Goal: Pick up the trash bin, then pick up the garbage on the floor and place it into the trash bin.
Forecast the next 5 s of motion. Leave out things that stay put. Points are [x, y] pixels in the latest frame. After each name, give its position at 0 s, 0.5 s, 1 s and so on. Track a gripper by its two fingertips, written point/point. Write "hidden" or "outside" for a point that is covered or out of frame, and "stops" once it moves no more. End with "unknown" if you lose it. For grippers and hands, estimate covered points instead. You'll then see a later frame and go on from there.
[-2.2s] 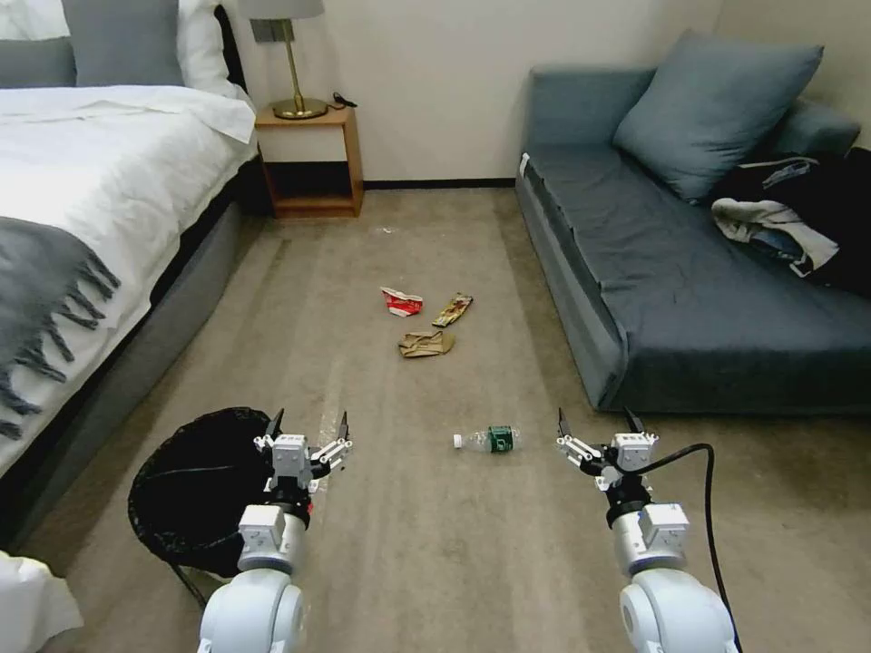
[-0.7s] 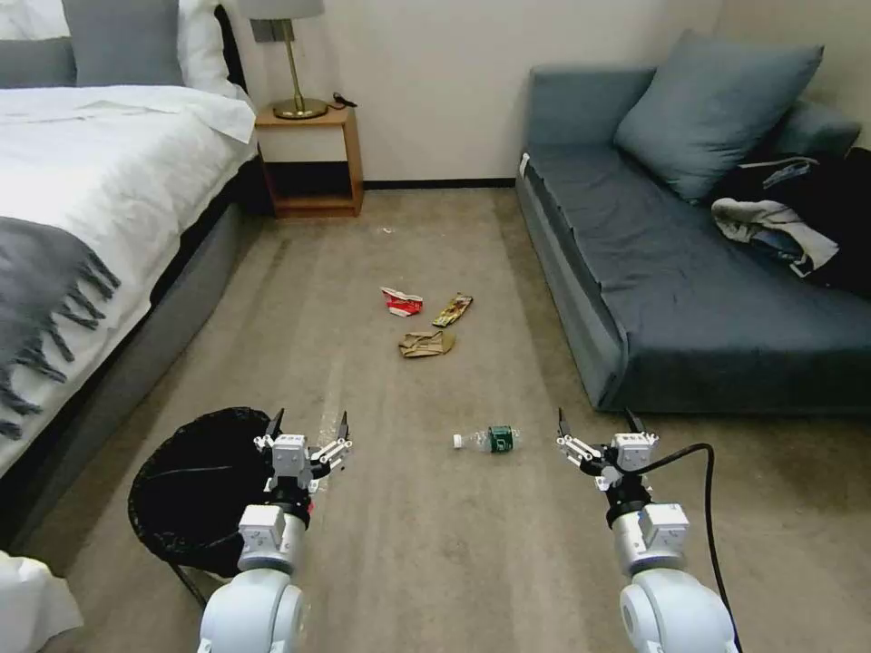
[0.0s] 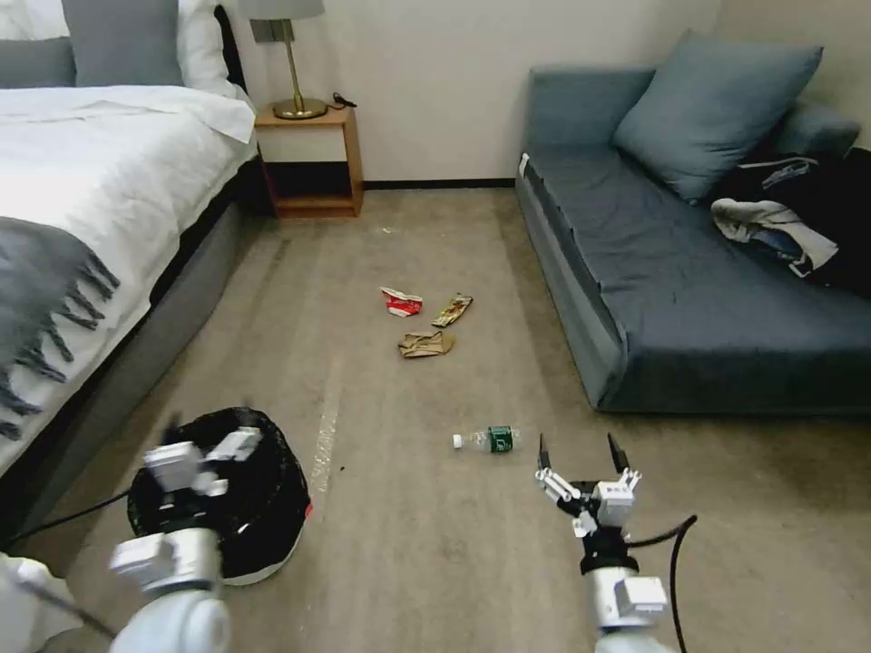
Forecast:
trash bin with black liner: [220, 495] [220, 495] [220, 495] [220, 495] [220, 495] [223, 497] [234, 496] [227, 493] [220, 484] [214, 474] [208, 467]
plastic bottle with green label: [489, 439] [489, 439] [489, 439] [489, 439] [489, 439] [489, 439] [489, 439] [489, 440] [489, 446] [490, 451] [490, 459]
robot's left gripper: [201, 413]/[268, 401] [171, 421]/[242, 410] [155, 420]/[227, 402] [118, 496]/[184, 458] [114, 526]/[182, 490] [139, 520]/[183, 499] [161, 508]/[169, 504] [136, 476]/[141, 474] [107, 447]/[113, 446] [115, 442]/[121, 440] [130, 442]/[136, 441]
robot's right gripper: [612, 432]/[545, 432] [619, 408]/[551, 418] [599, 404]/[536, 413] [592, 410]/[529, 427] [595, 415]/[532, 432] [594, 416]/[531, 434] [593, 414]/[530, 432] [599, 405]/[535, 418] [596, 405]/[532, 419] [589, 409]/[526, 422] [584, 411]/[522, 425]

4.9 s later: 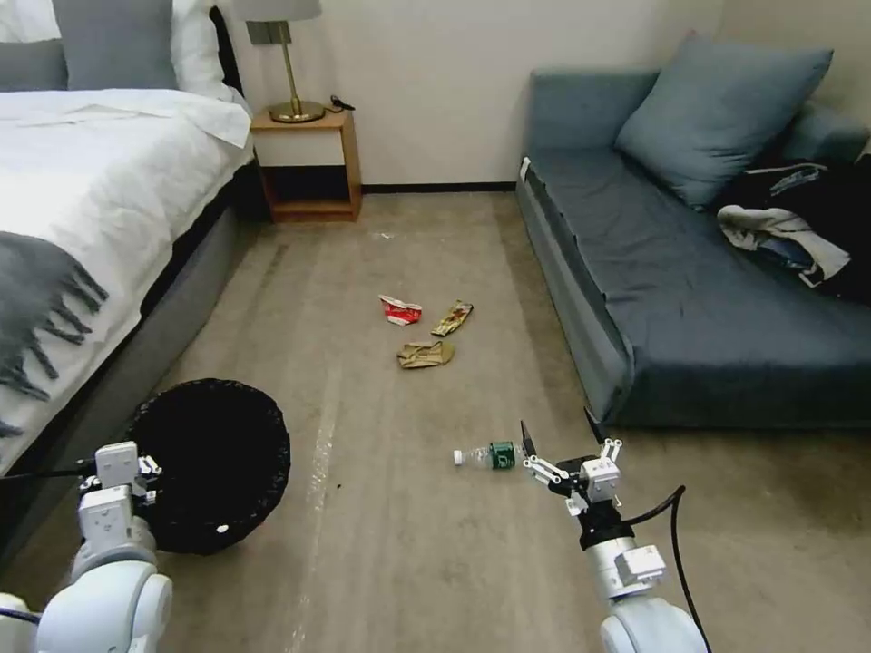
trash bin with black liner: [208, 467] [208, 468] [212, 464] [209, 466] [204, 466] [213, 466] [229, 466] [245, 466] [267, 458] [283, 446] [282, 445]
plastic bottle with green label: [490, 456] [491, 471] [494, 506] [496, 525] [497, 528] [475, 506] [439, 468] [402, 431] [327, 405] [295, 418] [288, 444]
crumpled brown paper bag: [425, 355] [425, 363] [423, 386] [423, 397] stops
yellow snack wrapper: [453, 318] [453, 325] [453, 343] [453, 352] stops
red and white wrapper: [400, 310] [400, 318] [397, 335] [395, 344] stops
robot's left gripper: [128, 442]/[134, 441] [131, 441]/[136, 440] [132, 439]/[138, 438] [130, 441]/[136, 440] [126, 446]/[132, 445] [122, 439]/[128, 438] [132, 441]/[138, 439] [161, 442]/[166, 441] [195, 434]/[200, 433] [212, 425]/[216, 424] [210, 422]/[214, 421]
robot's right gripper: [586, 411]/[523, 425] [579, 412]/[517, 426] [578, 411]/[517, 426] [570, 416]/[512, 439] [522, 479]/[504, 531] [500, 503]/[495, 556] [504, 510]/[503, 540] [465, 465]/[462, 474] [352, 414]/[346, 424] [311, 422]/[302, 434] [332, 414]/[304, 454]

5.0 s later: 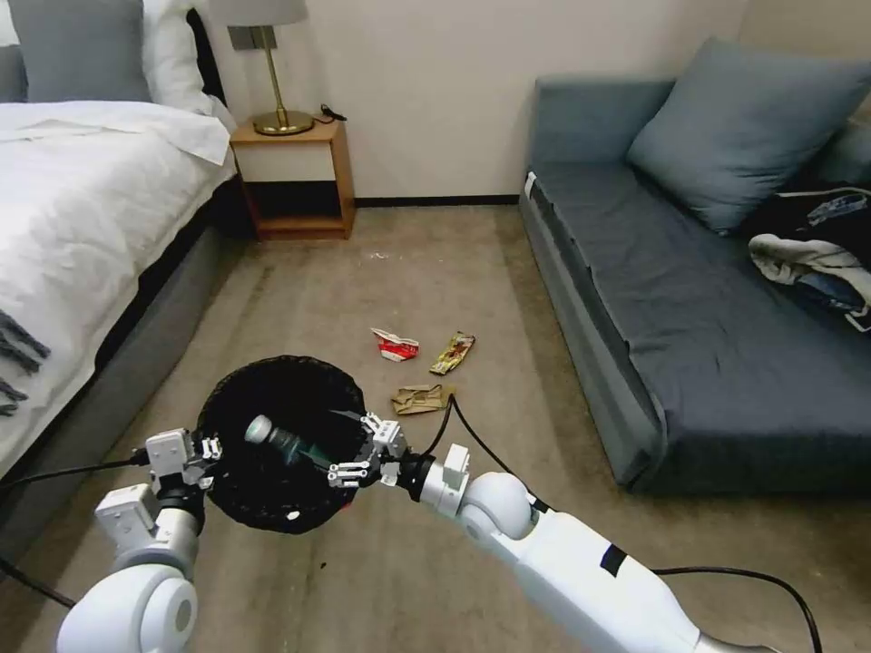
trash bin with black liner: [282, 445] [259, 441] [225, 451] [226, 457] [228, 455] [229, 456] [226, 459] [231, 450] stops
plastic bottle with green label: [288, 444] [250, 471] [214, 481] [215, 490] [217, 489] [218, 490] [213, 491] [221, 485] stops
crumpled brown paper bag: [423, 399] [423, 399] [423, 399] [423, 407] [420, 451] [419, 513] [417, 525] [416, 528] [415, 529] [417, 528] [400, 482]
yellow snack wrapper: [453, 354] [453, 354] [453, 354] [453, 360] [453, 393] [455, 439] [456, 450] stops
red and white wrapper: [396, 346] [396, 346] [396, 346] [395, 352] [390, 385] [386, 431] [384, 441] stops
robot's left gripper: [210, 422]/[214, 421] [181, 414]/[186, 412] [149, 426]/[155, 425] [151, 434]/[157, 433] [152, 435]/[157, 433] [152, 436]/[157, 434] [152, 437]/[157, 436] [156, 430]/[161, 429] [154, 428]/[159, 427] [156, 427]/[162, 426] [162, 428]/[167, 426]
robot's right gripper: [332, 414]/[304, 454] [411, 374]/[369, 414] [530, 405]/[479, 434] [522, 409]/[471, 437] [519, 409]/[467, 438] [515, 409]/[464, 439] [485, 425]/[444, 464] [439, 490]/[419, 541] [427, 496]/[415, 536] [427, 511]/[423, 524] [418, 486]/[418, 486]

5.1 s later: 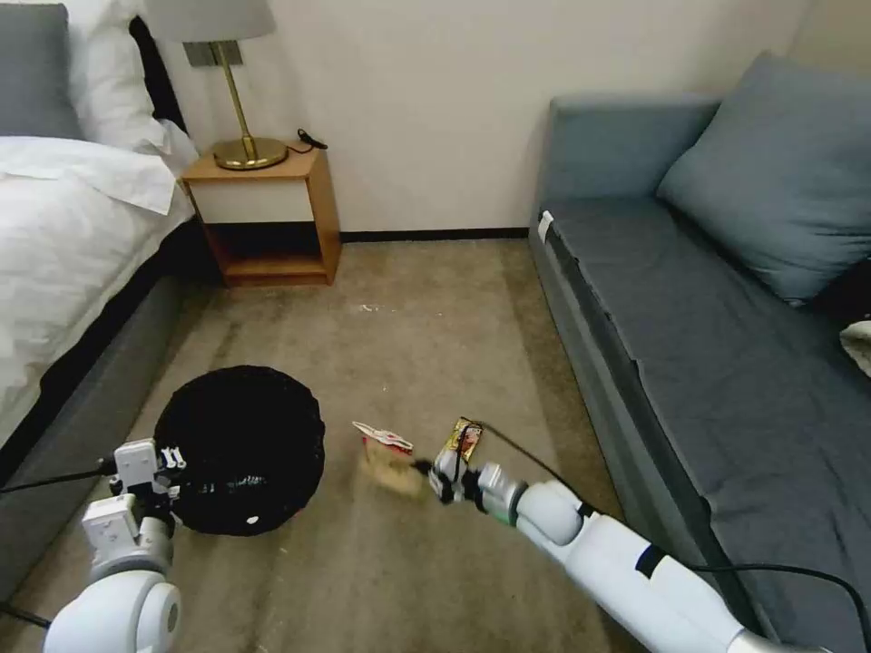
trash bin with black liner: [240, 450] [244, 452] [260, 446] [268, 444] [250, 455] [233, 467] [221, 473] [225, 468] [225, 467] [223, 467] [219, 461]
plastic bottle with green label: [229, 484] [233, 483] [250, 480] [256, 479] [238, 490] [219, 502] [209, 507] [212, 503] [211, 502] [210, 501] [204, 495]
crumpled brown paper bag: [396, 471] [344, 395] [286, 423] [294, 441] [270, 465] [246, 490] [234, 493] [238, 490] [237, 487] [235, 486] [230, 482]
yellow snack wrapper: [456, 452] [456, 452] [456, 452] [456, 452] [456, 452] [456, 452] [456, 455] [457, 469] [460, 519] [460, 528] [460, 528]
red and white wrapper: [384, 444] [384, 444] hidden hidden hidden [384, 444] [384, 446] [382, 461] [379, 509] [378, 518] [378, 518]
robot's left gripper: [164, 430]/[169, 429] [171, 429]/[176, 428] [188, 425]/[193, 424] [193, 422]/[198, 421] [185, 424]/[190, 422] [160, 441]/[165, 440] [150, 449]/[155, 447] [151, 447]/[156, 446] [152, 444]/[157, 443] [151, 442]/[156, 441] [145, 433]/[151, 433]
robot's right gripper: [413, 462]/[413, 462] [368, 395]/[368, 395] [305, 423]/[305, 424] [305, 416]/[296, 427] [332, 379]/[301, 412] [452, 399]/[410, 439] [486, 417]/[443, 456] [542, 403]/[490, 421] [527, 398]/[477, 419] [514, 445]/[471, 462] [517, 493]/[471, 498]

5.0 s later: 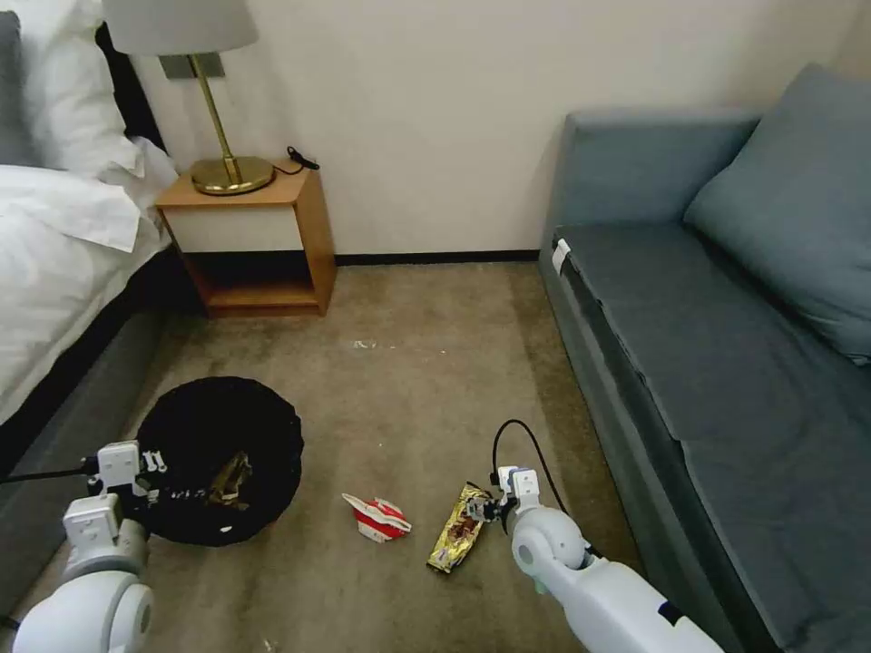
trash bin with black liner: [219, 461] [220, 463] [220, 464] [221, 463] [227, 457] [235, 448] [233, 427] stops
plastic bottle with green label: [204, 495] [205, 497] [205, 498] [207, 497] [214, 491] [223, 482] [220, 456] stops
crumpled brown paper bag: [230, 482] [231, 484] [231, 484] [233, 484] [240, 479] [249, 469] [248, 446] stops
yellow snack wrapper: [460, 528] [459, 528] [448, 526] [445, 524] [445, 524] [445, 524] [445, 524] [445, 524] [441, 524] [435, 522] [435, 504]
robot's left gripper: [145, 433]/[151, 433] [146, 438]/[152, 437] [145, 439]/[150, 438] [147, 437]/[152, 436] [148, 436]/[154, 436] [159, 422]/[164, 421] [153, 401]/[159, 400] stops
robot's right gripper: [517, 493]/[471, 498] [501, 504]/[461, 510] [482, 510]/[468, 513] [477, 498]/[477, 498] [480, 482]/[477, 483] [487, 491]/[459, 497] [489, 515]/[443, 517] [482, 526]/[435, 525] [477, 521]/[433, 523] [466, 519]/[444, 519] [455, 509]/[455, 510]

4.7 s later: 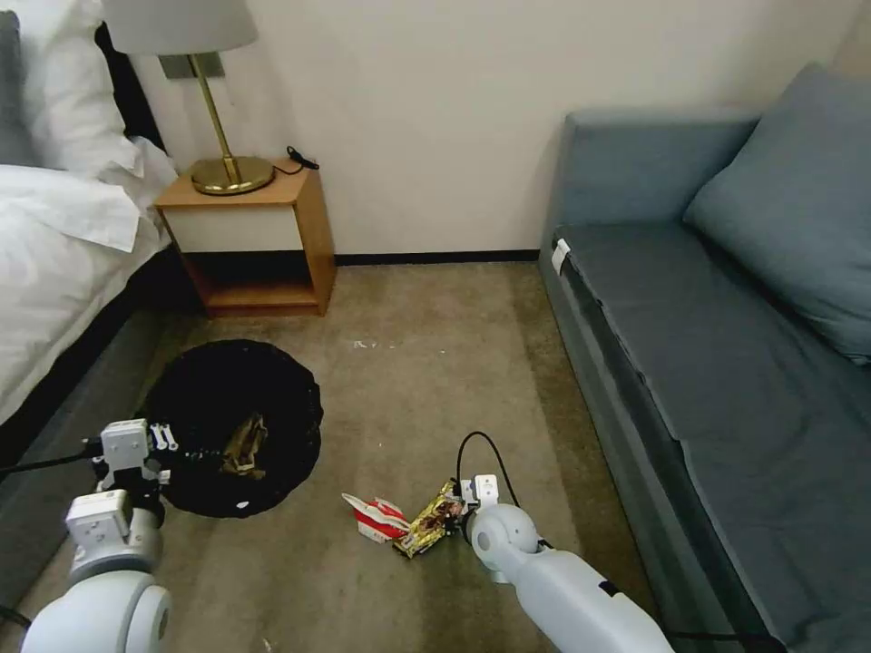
trash bin with black liner: [231, 428] [231, 433] [246, 445] [261, 455] [272, 451] [276, 448] [258, 449] [247, 448] [244, 445] stops
plastic bottle with green label: [219, 456] [218, 461] [234, 476] [250, 488] [260, 483] [264, 480] [246, 481] [235, 480] [231, 476] stops
crumpled brown paper bag: [245, 448] [245, 453] [262, 467] [277, 477] [286, 475] [291, 473] [271, 476] [260, 476] [257, 472] stops
yellow snack wrapper: [431, 521] [438, 492] [394, 406] [347, 347] [283, 399] [268, 452] [264, 457] [260, 456] [257, 451] stops
robot's left gripper: [152, 401]/[158, 401] [153, 406]/[159, 405] [162, 425]/[167, 424] [188, 432]/[193, 431] [201, 427]/[206, 426] [202, 422]/[207, 422] [184, 426]/[189, 425] [169, 427]/[174, 426] [168, 421]/[173, 420] [157, 422]/[163, 421] [166, 415]/[171, 414]
robot's right gripper: [459, 516]/[448, 516] [455, 484]/[455, 484] [446, 355]/[446, 355] [358, 352]/[358, 352] [291, 404]/[290, 404] [296, 416]/[282, 431] [385, 361]/[341, 387] [470, 390]/[419, 413] [451, 466]/[415, 504] [411, 495]/[381, 539] [416, 503]/[388, 537]

